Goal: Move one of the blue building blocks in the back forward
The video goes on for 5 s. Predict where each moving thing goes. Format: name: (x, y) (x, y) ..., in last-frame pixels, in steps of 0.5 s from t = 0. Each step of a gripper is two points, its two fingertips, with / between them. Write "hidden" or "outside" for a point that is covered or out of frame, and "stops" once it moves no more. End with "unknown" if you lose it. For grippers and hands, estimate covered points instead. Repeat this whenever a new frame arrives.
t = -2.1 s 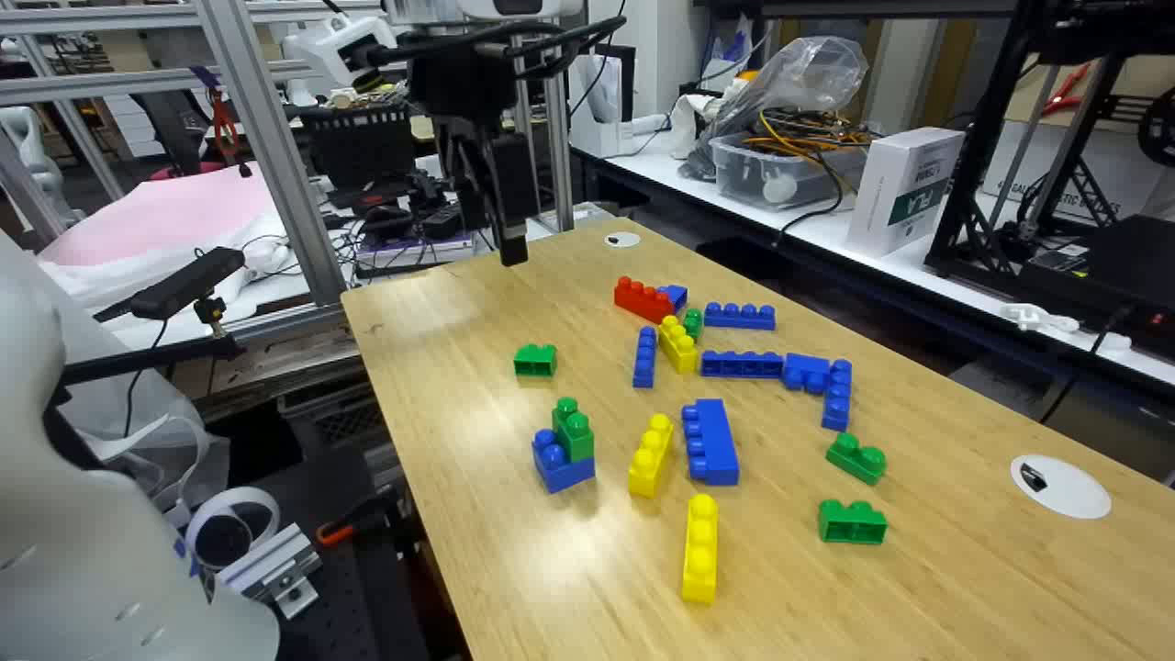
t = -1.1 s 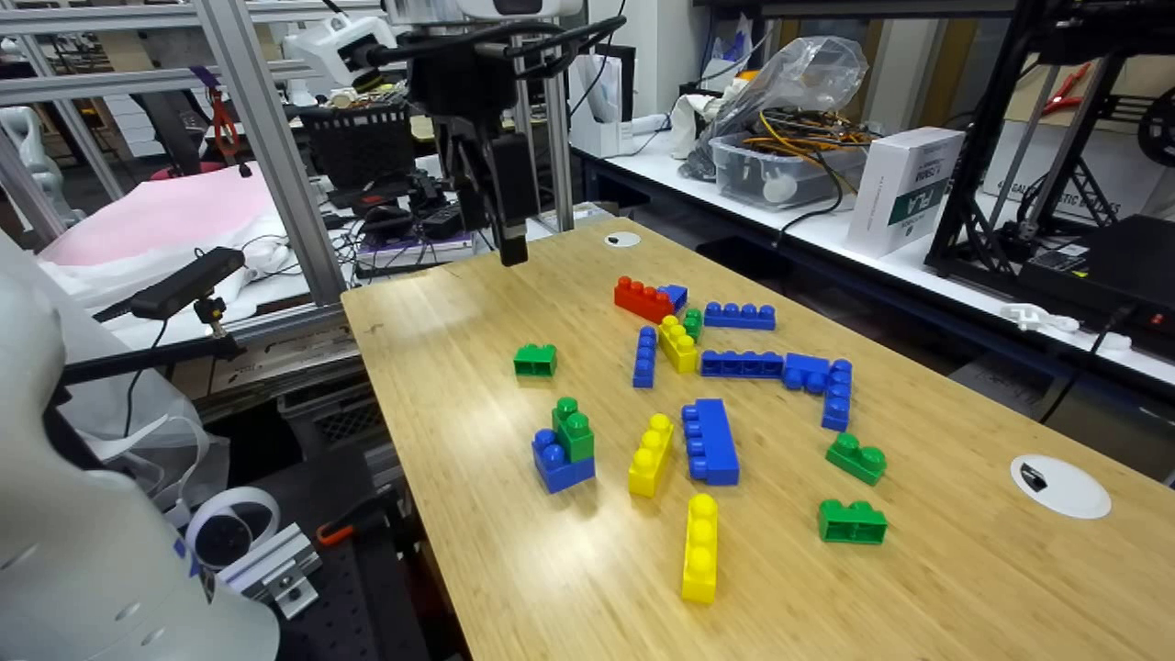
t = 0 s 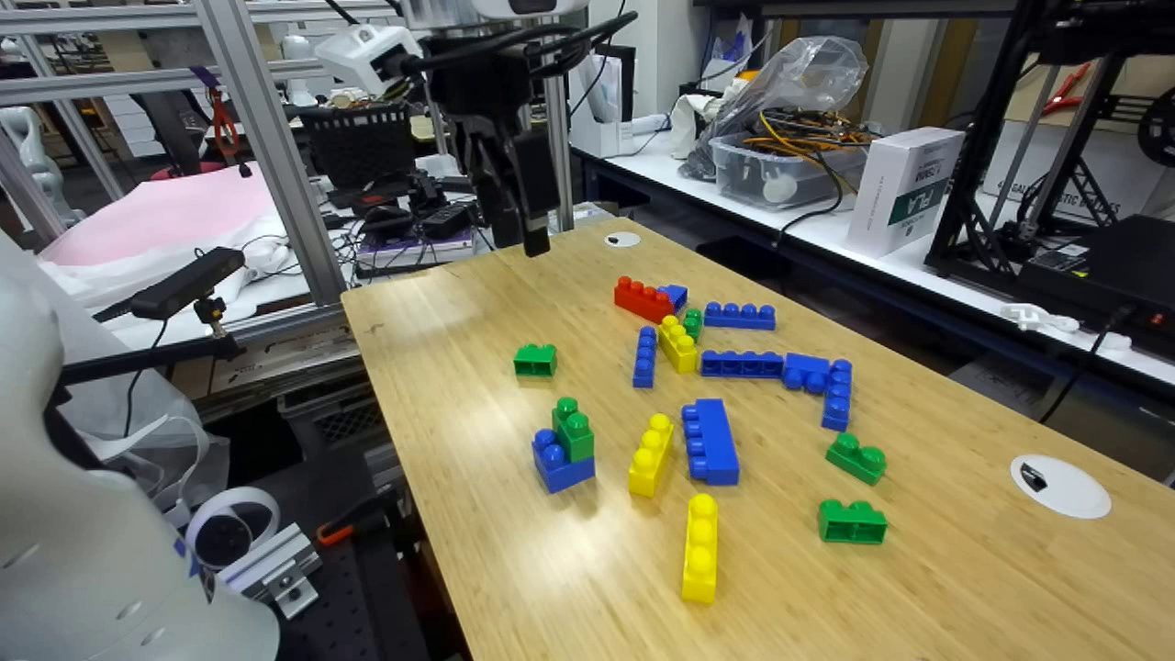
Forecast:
gripper: (542, 250)/(499, 223) (570, 256)/(520, 233) (596, 252)/(541, 233) (645, 211)/(599, 191) (675, 199)/(654, 171) (711, 237)/(710, 206) (724, 276)/(730, 246) (730, 304)/(736, 274) (735, 326)/(736, 296) stops

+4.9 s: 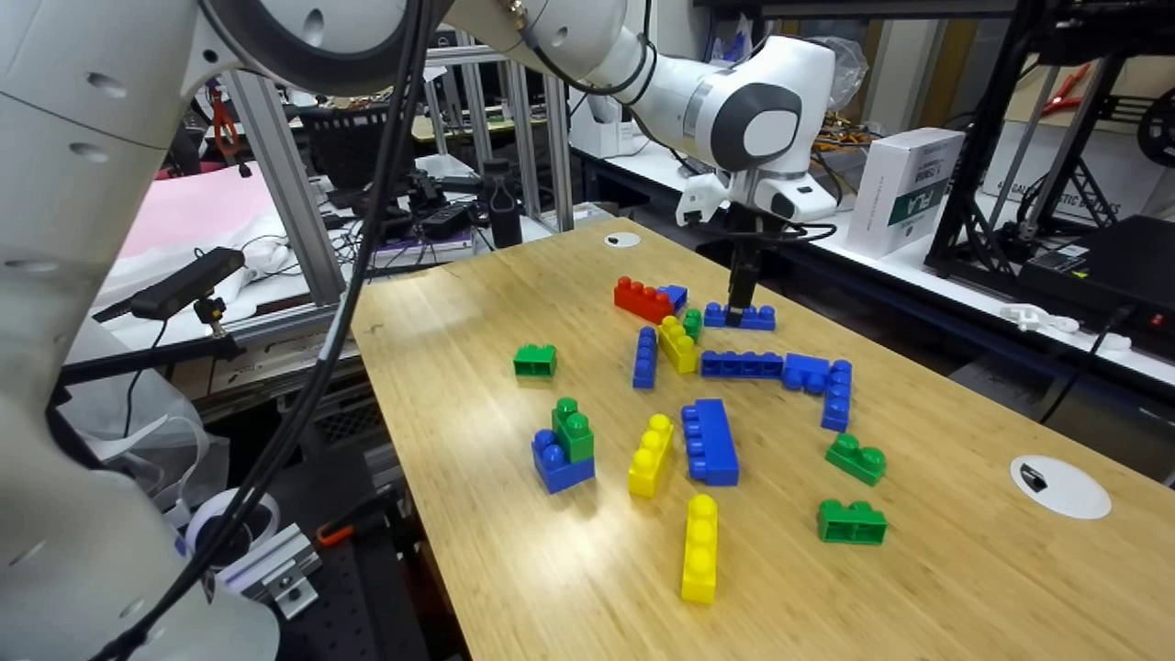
long blue block: (742, 364) (742, 364) (742, 364) (742, 364) (742, 364) (742, 365) (745, 365) (757, 331) (749, 332) (725, 360) (688, 367)
gripper: (734, 325)/(735, 295) (747, 340)/(745, 311) (760, 358)/(753, 329) (762, 370)/(753, 342) (763, 375)/(753, 348) (761, 379)/(752, 358) (761, 376)/(755, 364) (775, 339)/(769, 327) (767, 338)/(760, 326) (746, 367)/(739, 353) (711, 376)/(702, 359)

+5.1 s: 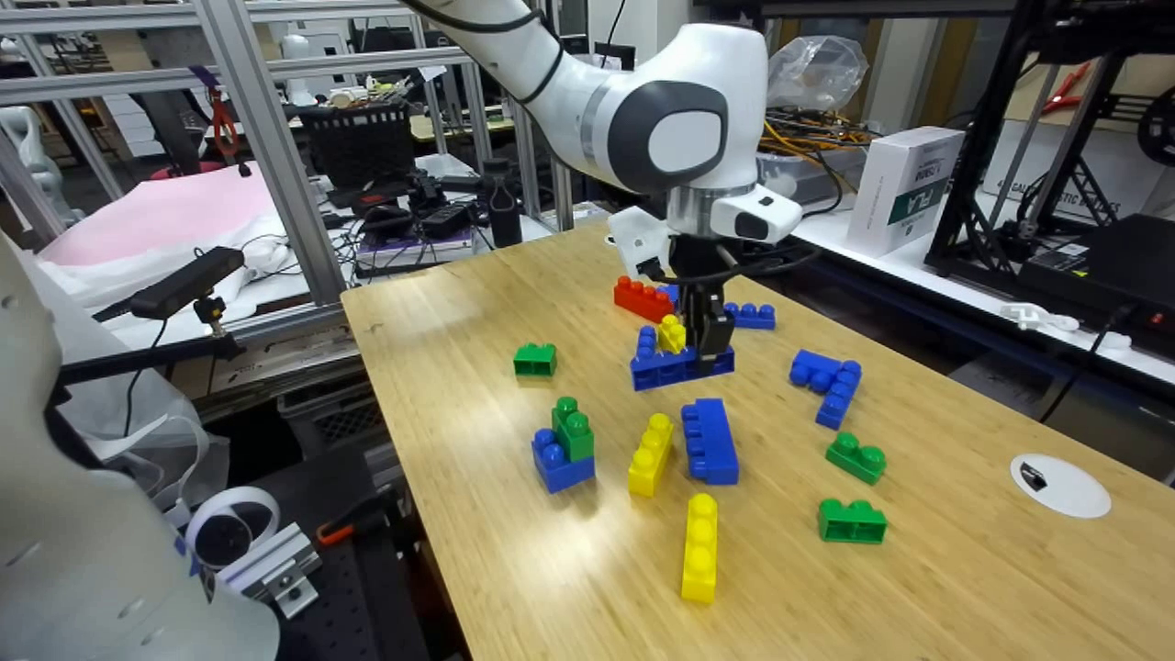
long blue block: (683, 367) (634, 319) (591, 312) (591, 311) (591, 312) (590, 328) (585, 358) (569, 353) (557, 334) stops
gripper: (706, 373)/(696, 355) (657, 321)/(644, 302) (615, 318)/(599, 296) (605, 323)/(591, 299) (605, 327)/(593, 303) (601, 341)/(589, 318) (602, 375)/(592, 351) (583, 375)/(575, 351) (566, 340)/(560, 317) stops

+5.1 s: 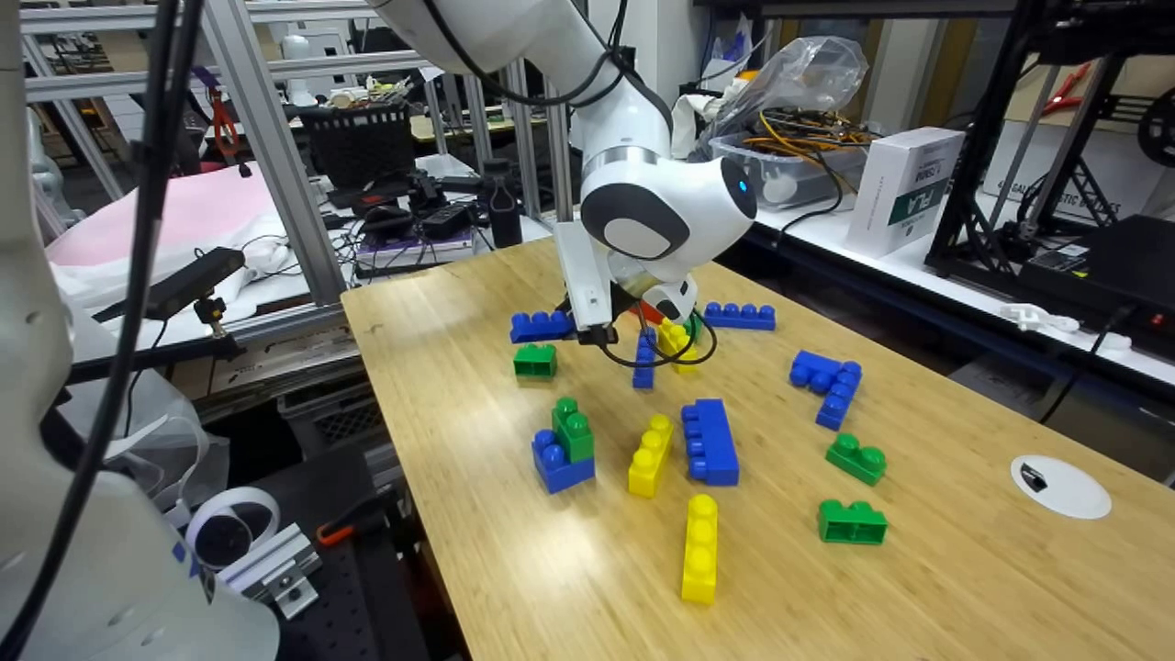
long blue block: (553, 325) (549, 330) (546, 335) (544, 340) (551, 349) (558, 357) (565, 362) (572, 367) (571, 369) (566, 369) (561, 369)
gripper: (567, 340)/(561, 317) (544, 332)/(534, 308) (541, 338)/(530, 315) (554, 347)/(543, 325) (563, 352)/(552, 329) (570, 369)/(559, 347) (577, 372)/(567, 350) (585, 377)/(574, 356) (588, 377)/(577, 356) (581, 372)/(569, 353) (571, 370)/(558, 350)

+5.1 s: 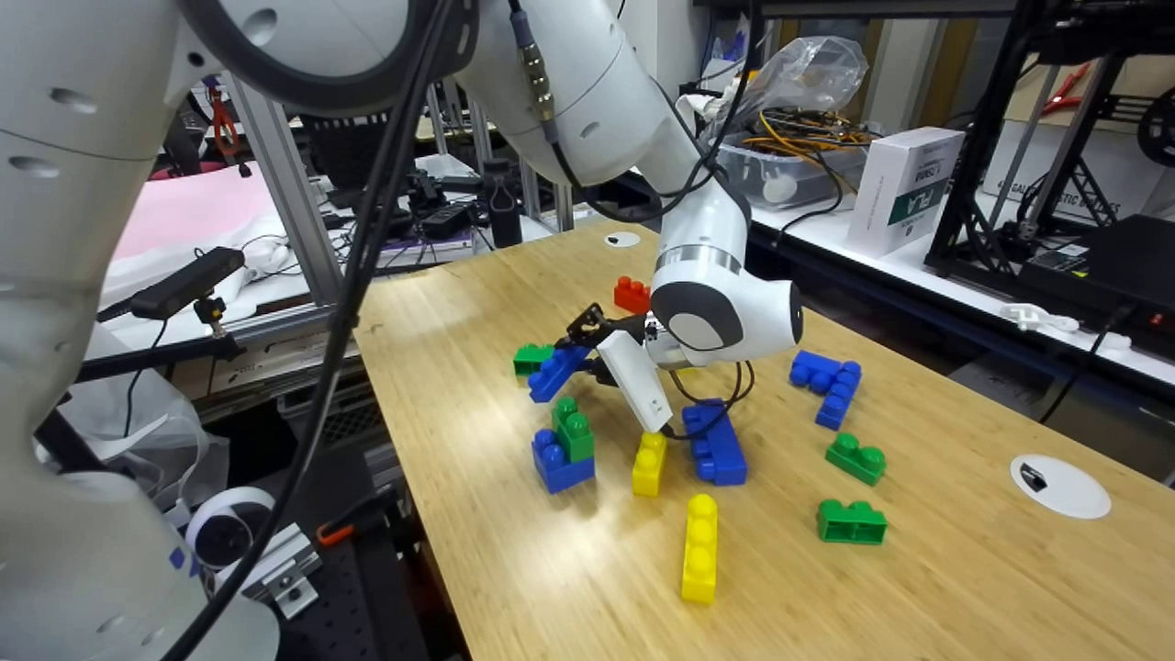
gripper: (571, 370)/(558, 350) (569, 369)/(556, 349) (570, 371)/(557, 351) (578, 374)/(565, 354) (577, 374)/(565, 354) (580, 374)/(556, 334) (602, 378)/(574, 334) (615, 381)/(586, 338) (604, 371)/(576, 328) (596, 357)/(567, 314) (597, 360)/(566, 319)

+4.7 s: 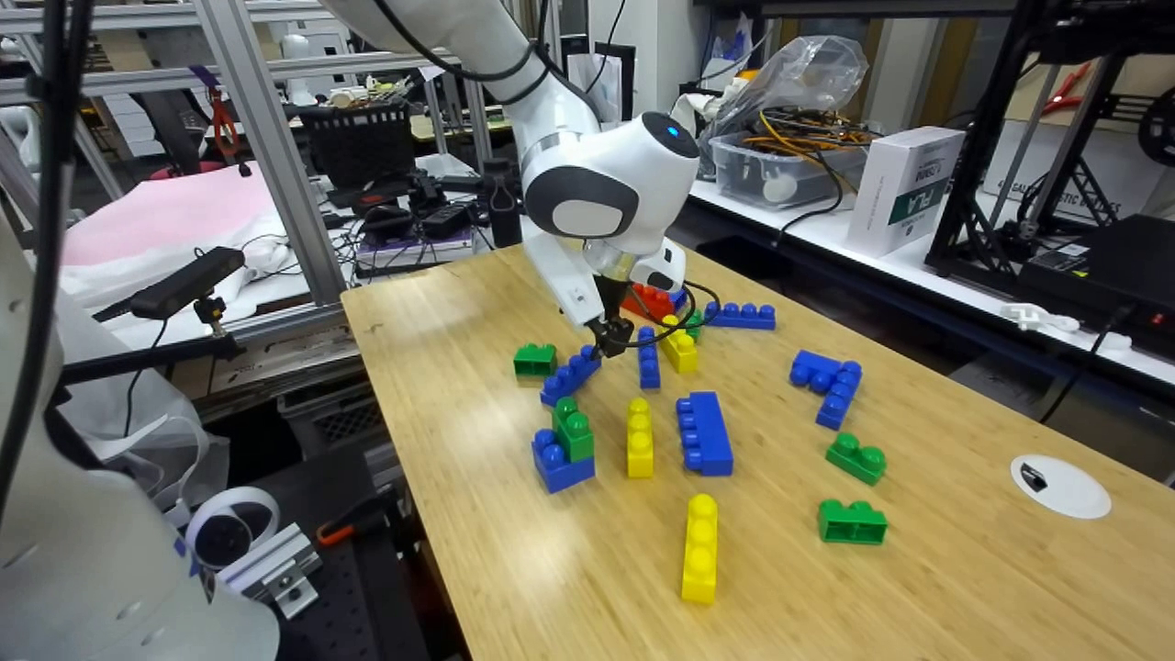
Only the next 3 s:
gripper: (596, 358)/(566, 316) (597, 359)/(566, 319) (591, 352)/(558, 312) (597, 346)/(562, 305) (603, 338)/(570, 300) (600, 327)/(568, 290) (600, 329)/(568, 291)

